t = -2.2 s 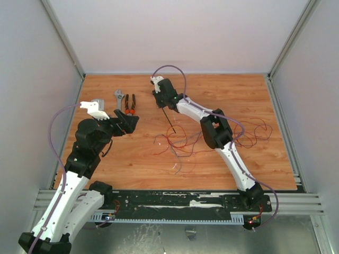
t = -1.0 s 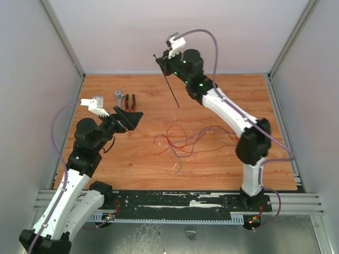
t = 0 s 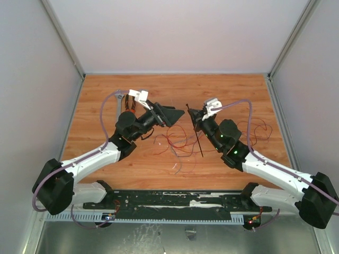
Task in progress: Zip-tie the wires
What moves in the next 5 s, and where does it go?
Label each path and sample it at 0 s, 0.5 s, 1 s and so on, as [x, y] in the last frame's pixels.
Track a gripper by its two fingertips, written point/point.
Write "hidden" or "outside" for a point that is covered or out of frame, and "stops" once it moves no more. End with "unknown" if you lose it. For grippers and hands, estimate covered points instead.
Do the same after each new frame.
black zip tie: [195, 131] [192, 137] [191, 139] [190, 138] [190, 138] [188, 136] [187, 135] [187, 133] stops
left gripper: [184, 112]/[175, 107] [186, 110]/[177, 107] [186, 111]/[180, 108] [187, 113]/[184, 110] [185, 112]/[184, 110] [185, 111]/[183, 109] [183, 110]/[182, 108] [182, 109]/[180, 106] [182, 110]/[180, 107] [184, 112]/[180, 107] [187, 117]/[183, 109]
right gripper: [188, 111]/[189, 109] [184, 115]/[185, 114] [183, 117]/[184, 115] [184, 116]/[185, 115] [183, 116]/[185, 114] [179, 125]/[191, 119] [181, 134]/[190, 129] [184, 139]/[188, 136] stops

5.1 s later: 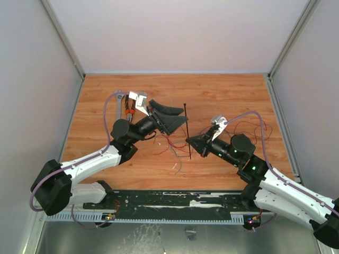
black zip tie: [188, 131] [187, 133] [187, 131] [188, 125] [166, 105] [155, 98] [152, 97] [152, 98] [151, 98] [148, 97] [152, 96]
bundle of thin red and grey wires: [208, 140] [208, 140] [208, 140] [208, 140] [208, 140] [208, 140] [208, 140] [208, 140] [205, 136] [201, 133] [200, 132]
left gripper: [188, 119]/[184, 110] [189, 118]/[186, 113] [188, 117]/[186, 113] [188, 110]/[187, 107] [164, 88]/[163, 86] [151, 81]/[150, 79] [147, 80]/[146, 79] [148, 81]/[147, 79] [146, 81]/[145, 79] [142, 80]/[141, 79] [147, 79]/[146, 78]
right gripper: [186, 140]/[188, 139] [184, 142]/[186, 140] [186, 140]/[187, 139] [184, 142]/[194, 133] [187, 142]/[197, 133] [186, 152]/[194, 139] [187, 163]/[191, 146] [182, 161]/[185, 144] [171, 154]/[172, 137] [163, 150]/[161, 133] [172, 144]/[173, 128]

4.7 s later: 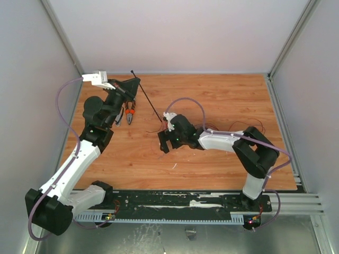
black zip tie: [147, 97] [156, 96] [172, 94] [188, 91] [194, 92] [194, 103] [195, 110] [196, 116] [196, 120] [195, 124] [193, 127]
left gripper: [140, 80]/[139, 78] [152, 79]/[151, 77] [170, 78]/[170, 76] [189, 77]/[188, 76] [197, 78]/[196, 77] [197, 88]/[196, 86] [198, 95]/[197, 94] [199, 101]/[198, 99] [199, 105]/[199, 104] [197, 109]/[196, 107] [194, 112]/[193, 111]
right gripper: [162, 150]/[159, 134] [181, 139]/[185, 124] [193, 137]/[199, 123] [206, 135]/[214, 121] [210, 135]/[220, 121] [210, 135]/[220, 121] [209, 136]/[220, 122] [206, 140]/[217, 125] [203, 145]/[214, 129] [199, 150]/[210, 132] [195, 150]/[204, 131]

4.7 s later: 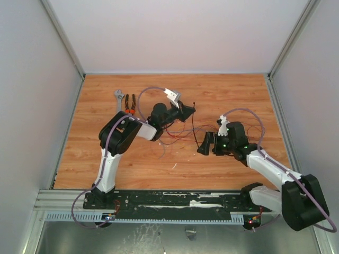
left gripper: [195, 111]/[195, 109] [193, 113]/[192, 112] [192, 113]/[191, 112] [191, 113]/[190, 112] [189, 114]/[189, 112] [189, 114]/[189, 112] [188, 113]/[188, 112] [189, 114]/[188, 112] [189, 115]/[188, 113] [190, 115]/[189, 113] [191, 115]/[191, 113]
right gripper: [198, 151]/[207, 133] [193, 148]/[202, 130] [188, 138]/[195, 121] [185, 132]/[191, 115] [186, 142]/[192, 124] [182, 141]/[188, 124] [178, 134]/[182, 116] [179, 135]/[186, 118] [185, 135]/[194, 120] [193, 136]/[207, 115] [194, 147]/[204, 120]

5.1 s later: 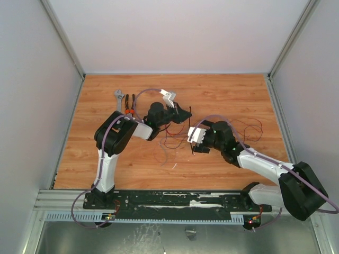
right gripper: [193, 151]/[202, 122] [191, 154]/[200, 126] [190, 154]/[196, 127] [188, 154]/[193, 127] [186, 155]/[191, 128] [184, 156]/[189, 130] [181, 160]/[187, 132] [180, 162]/[186, 133] [180, 161]/[187, 134] [184, 158]/[191, 131] [185, 155]/[192, 128]

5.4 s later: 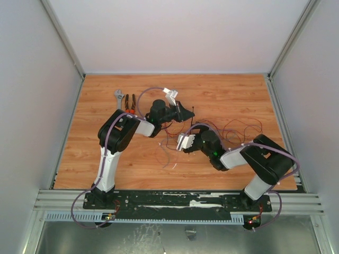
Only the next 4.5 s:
right gripper: [184, 151]/[192, 126] [186, 143]/[197, 120] [185, 150]/[195, 123] [182, 156]/[190, 129] [183, 150]/[192, 124] [186, 152]/[194, 126] [189, 155]/[196, 128] [190, 154]/[196, 128] [187, 152]/[194, 127] [185, 152]/[192, 128]

